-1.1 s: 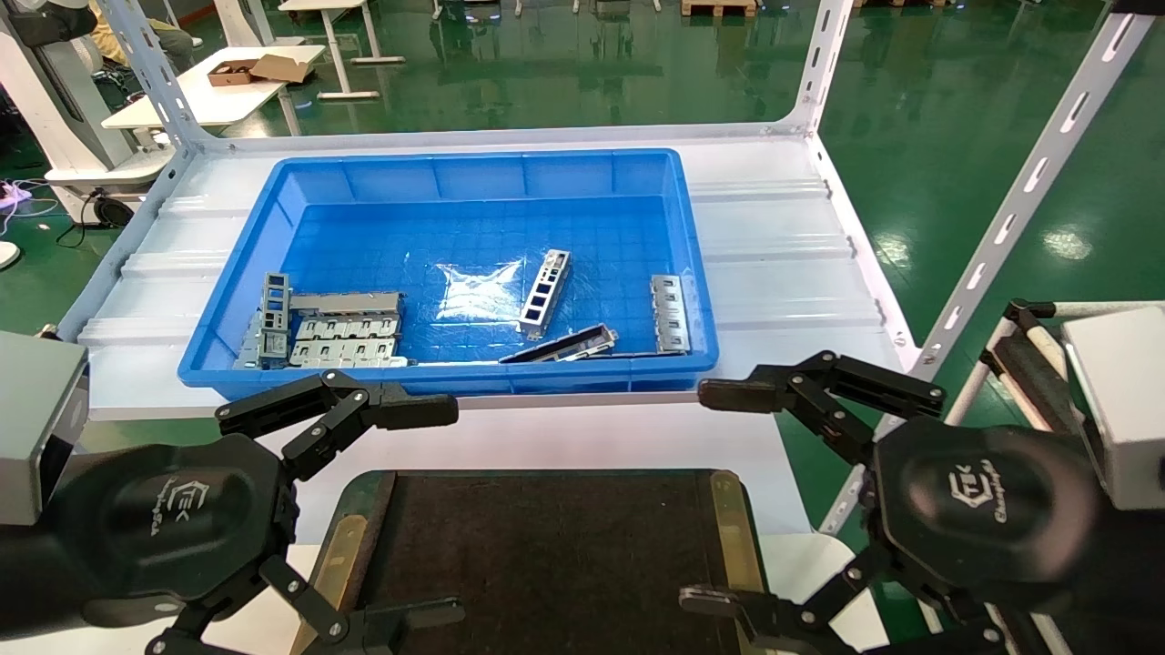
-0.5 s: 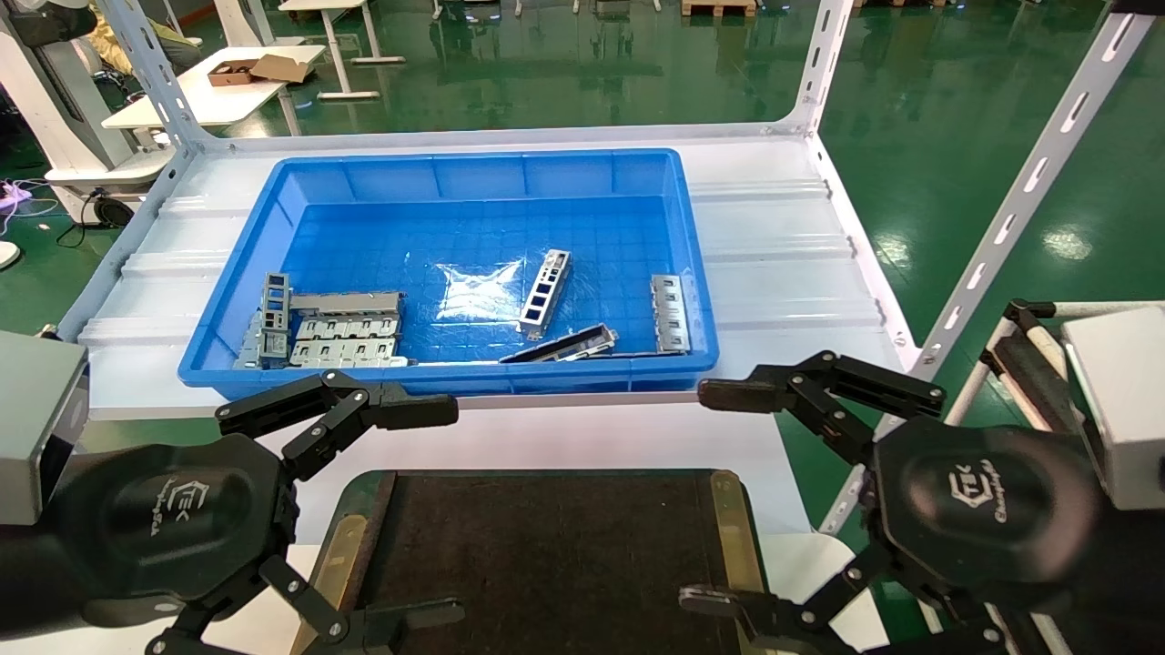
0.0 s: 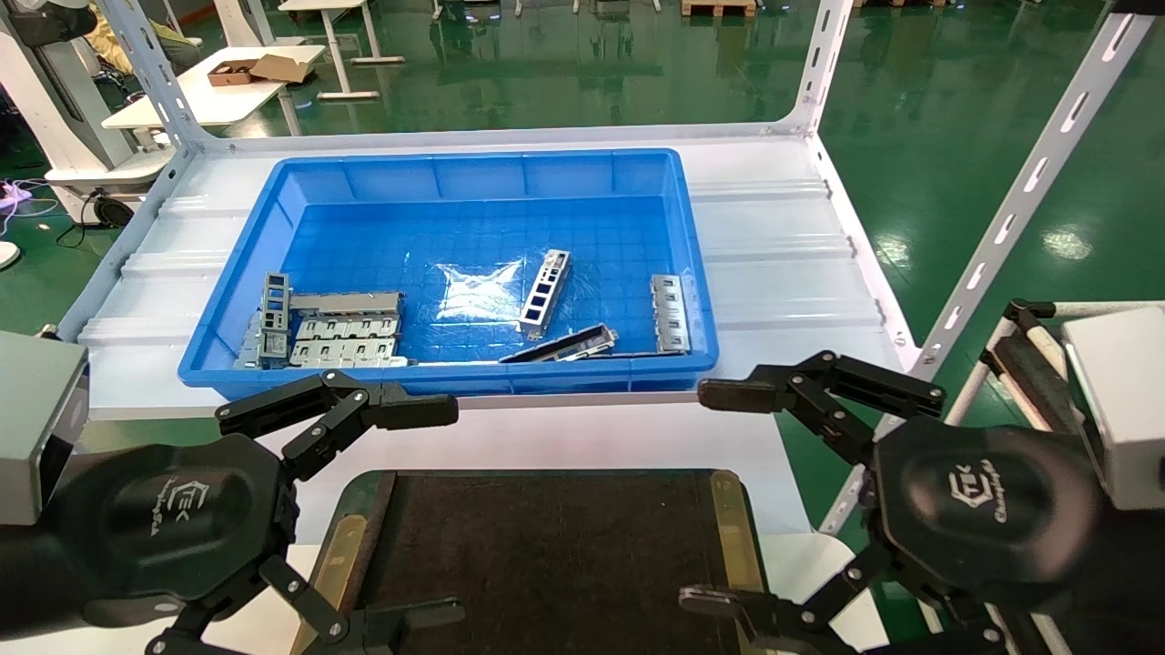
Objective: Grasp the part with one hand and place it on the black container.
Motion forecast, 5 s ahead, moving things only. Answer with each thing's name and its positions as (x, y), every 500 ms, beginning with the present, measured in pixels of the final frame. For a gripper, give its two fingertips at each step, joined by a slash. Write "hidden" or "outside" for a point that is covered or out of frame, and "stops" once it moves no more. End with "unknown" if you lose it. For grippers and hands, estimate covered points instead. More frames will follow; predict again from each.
perforated metal bracket: (544, 293) (544, 293) (544, 293) (544, 293) (544, 293) (544, 293) (542, 292) (537, 289) (550, 278) (583, 259) (616, 316)
robot's left gripper: (433, 596)/(433, 432) (455, 545)/(445, 399) (504, 380)/(469, 295) (548, 280)/(501, 229) (563, 269)/(513, 234) (556, 280)/(504, 251) (550, 294)/(506, 272) (545, 294)/(519, 282) (550, 281)/(539, 274) (577, 258)/(567, 247) (609, 320)/(601, 305)
robot's right gripper: (699, 600)/(699, 392) (699, 600)/(699, 392) (699, 600)/(699, 392) (699, 600)/(699, 392) (699, 600)/(699, 392) (698, 598)/(698, 393) (685, 577)/(687, 405) (665, 529)/(667, 439) (659, 494)/(660, 469) stops

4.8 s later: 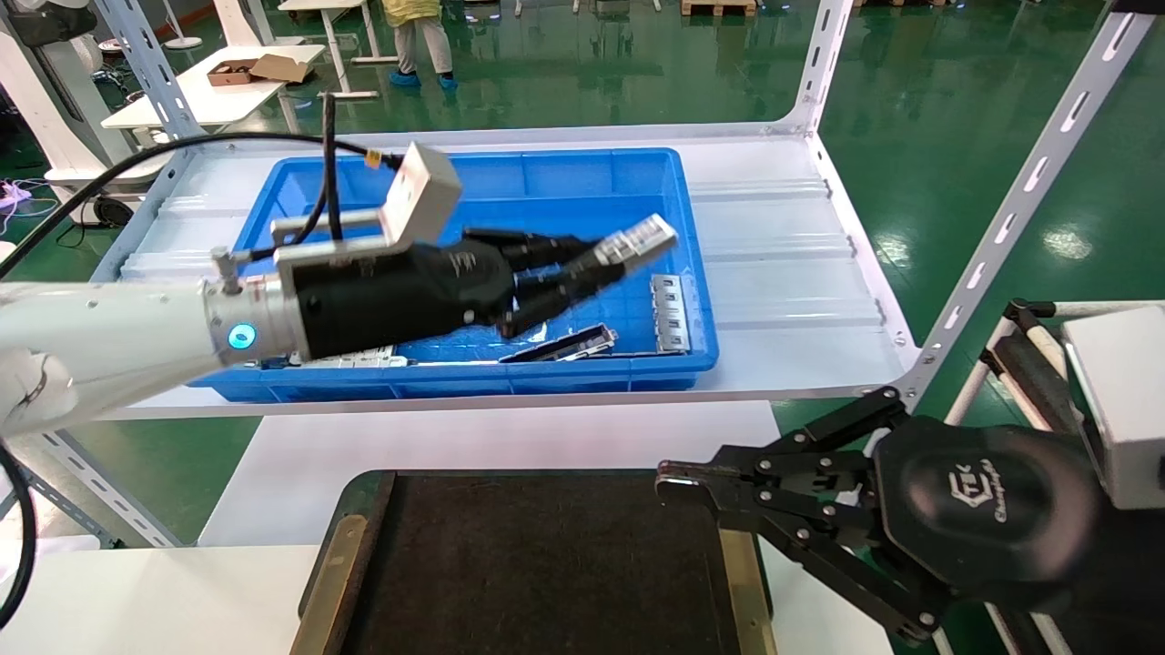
perforated metal bracket: (613, 258) (619, 402) (586, 517) (561, 545) (551, 530) (547, 528) (543, 539) (545, 543) stops
robot's left gripper: (601, 276)/(592, 263) (602, 405)/(595, 389) (577, 524)/(568, 512) (564, 554)/(553, 547) (554, 537)/(542, 535) (551, 534)/(539, 534) (547, 544)/(535, 544) (549, 549)/(536, 550) (574, 539)/(549, 538) (621, 596)/(575, 569) outside/(562, 609)
robot's right gripper: (659, 486)/(659, 476) (659, 486)/(659, 476) (659, 486)/(659, 476) (659, 486)/(659, 476) (659, 486)/(659, 476) (659, 486)/(659, 476) (659, 486)/(659, 476) (659, 487)/(659, 475) (660, 507)/(662, 457) (674, 557)/(677, 419) (694, 592)/(694, 396)

